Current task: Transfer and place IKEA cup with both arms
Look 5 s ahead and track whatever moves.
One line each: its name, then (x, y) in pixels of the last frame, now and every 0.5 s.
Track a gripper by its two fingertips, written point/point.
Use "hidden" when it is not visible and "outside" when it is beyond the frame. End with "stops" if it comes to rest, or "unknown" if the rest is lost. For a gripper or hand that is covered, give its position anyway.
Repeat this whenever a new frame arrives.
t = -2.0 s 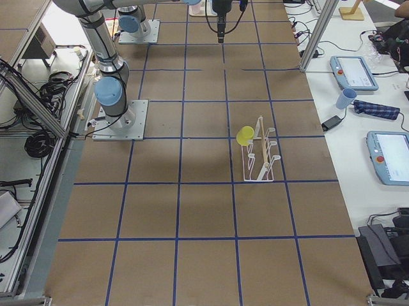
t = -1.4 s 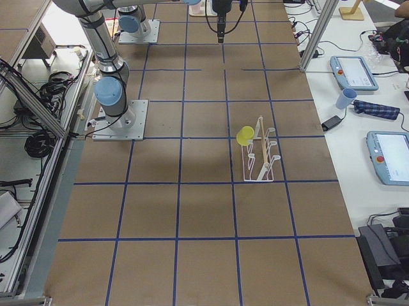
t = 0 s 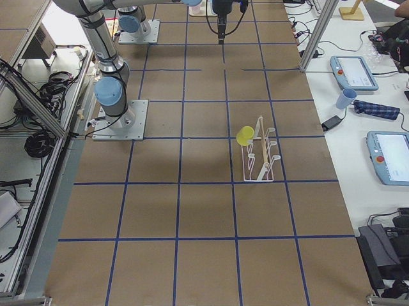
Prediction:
robot's right gripper: (222, 31)/(221, 44) (222, 31)/(221, 44) (226, 38)/(226, 52) (228, 64)/(232, 80) (224, 82)/(231, 99) (218, 89)/(234, 102) (224, 102)/(245, 111) (232, 114)/(252, 121) (234, 122)/(254, 128) (234, 128)/(254, 133) (236, 130)/(256, 135)

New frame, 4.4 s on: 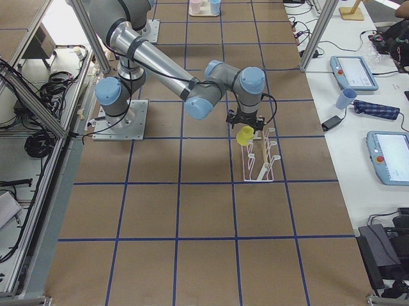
yellow cup: (245, 136) (245, 136) (245, 136) (245, 136) (245, 135) (245, 132) (246, 129) (242, 122) (234, 108) (228, 88) hidden
robot's right gripper: (234, 128)/(254, 133) (236, 130)/(256, 135) (236, 131)/(255, 136) (236, 131)/(255, 136) (237, 132)/(254, 136) (239, 132)/(253, 136) (242, 130)/(256, 133) (237, 121)/(252, 124) (227, 105)/(243, 108) (221, 85)/(237, 89) (218, 57)/(232, 63)

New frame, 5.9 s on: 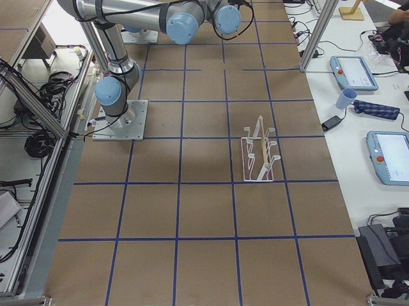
robot's left gripper: (224, 12)/outside (216, 19)/(215, 1) (213, 17)/outside (214, 16)/outside (215, 19)/outside (213, 19)/outside (212, 13)/(211, 3) (213, 9)/outside (213, 3)/(213, 1) stops
robot's right gripper: (213, 16)/(226, 23) (212, 5)/(225, 11) (211, 1)/(224, 7) (211, 1)/(224, 7) outside/(223, 7) outside/(222, 6) outside/(222, 6) outside/(223, 6) outside/(224, 7) outside/(225, 8) (204, 9)/(220, 21)

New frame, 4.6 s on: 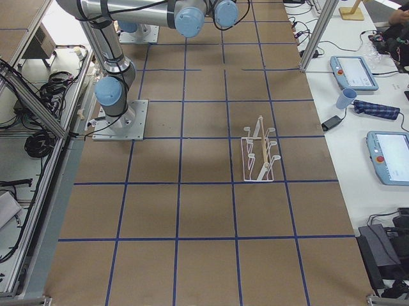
robot's left gripper: (213, 3)/(213, 1) (214, 4)/(214, 3) (221, 10)/(220, 9) (225, 15)/(225, 15) (222, 5)/(222, 5) outside outside outside outside outside outside
robot's right gripper: outside/(225, 9) (203, 11)/(219, 24) (198, 28)/(213, 42) (201, 40)/(213, 55) (205, 43)/(214, 60) (207, 41)/(212, 56) (214, 33)/(216, 47) (220, 33)/(219, 46) stops

